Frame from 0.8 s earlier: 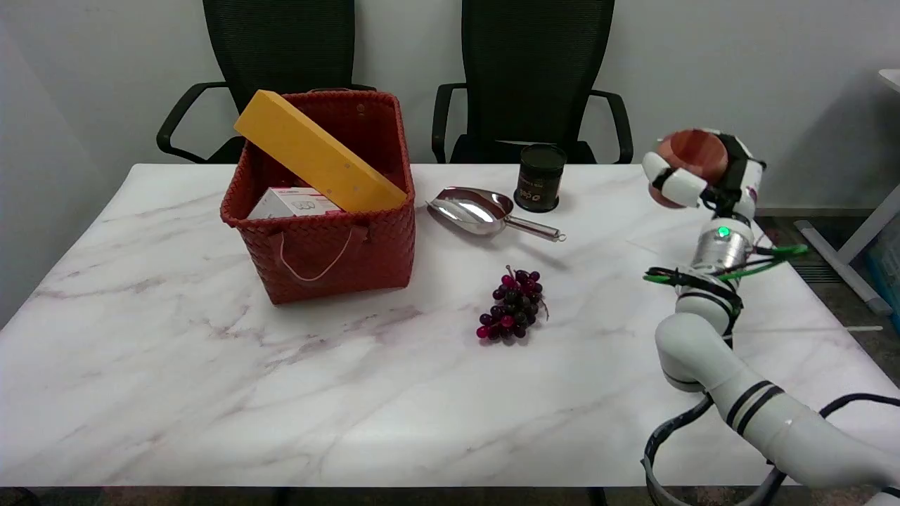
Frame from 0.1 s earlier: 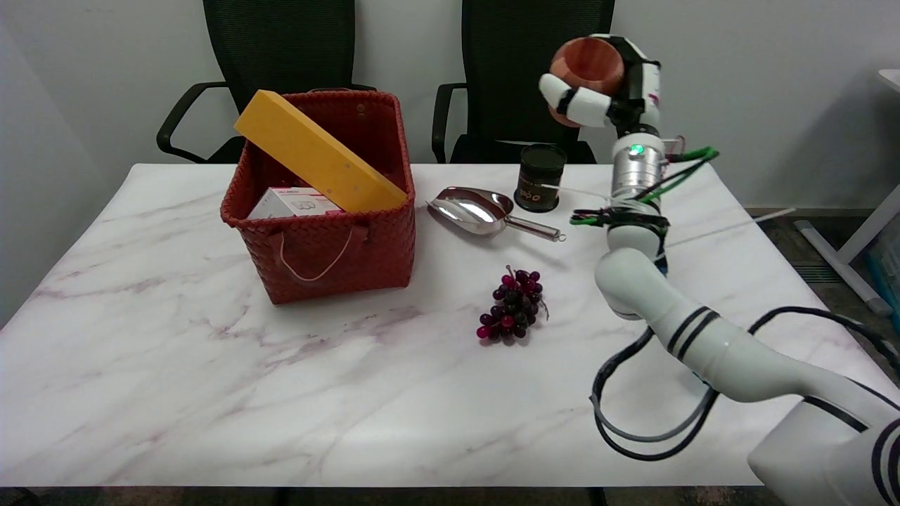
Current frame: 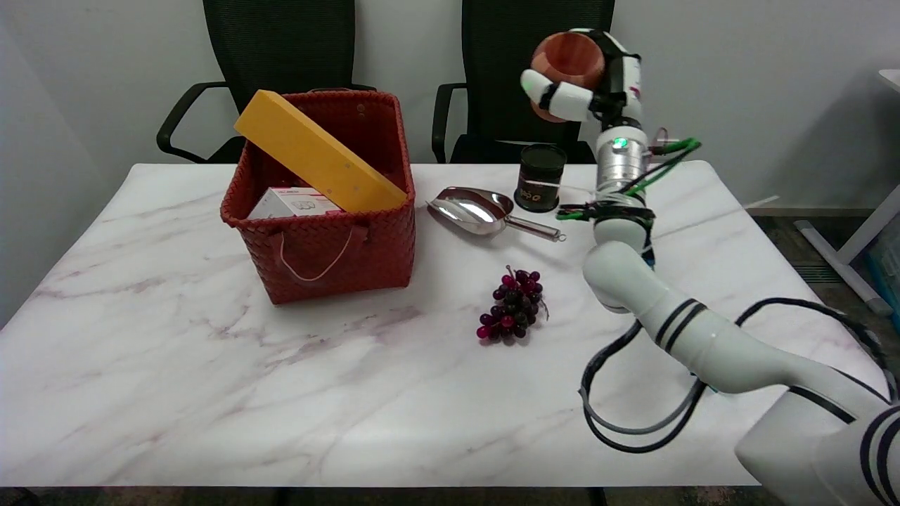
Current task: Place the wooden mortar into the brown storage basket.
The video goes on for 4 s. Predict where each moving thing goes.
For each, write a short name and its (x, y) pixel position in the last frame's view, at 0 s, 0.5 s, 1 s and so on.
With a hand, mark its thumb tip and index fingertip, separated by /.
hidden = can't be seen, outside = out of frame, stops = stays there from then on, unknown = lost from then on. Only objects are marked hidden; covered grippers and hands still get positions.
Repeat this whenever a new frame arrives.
wooden mortar: (565, 76) (468, 69) (377, 79) (329, 109) (332, 134) (347, 158) (358, 192) (364, 221) (364, 221)
white five-fingered robot hand: (526, 77)/(564, 34) (430, 73)/(461, 27) (339, 83)/(366, 37) (291, 113)/(315, 66) (296, 136)/(320, 89) (311, 159)/(340, 98) (319, 177)/(356, 85) (345, 166)/(382, 62) (380, 145)/(415, 42)

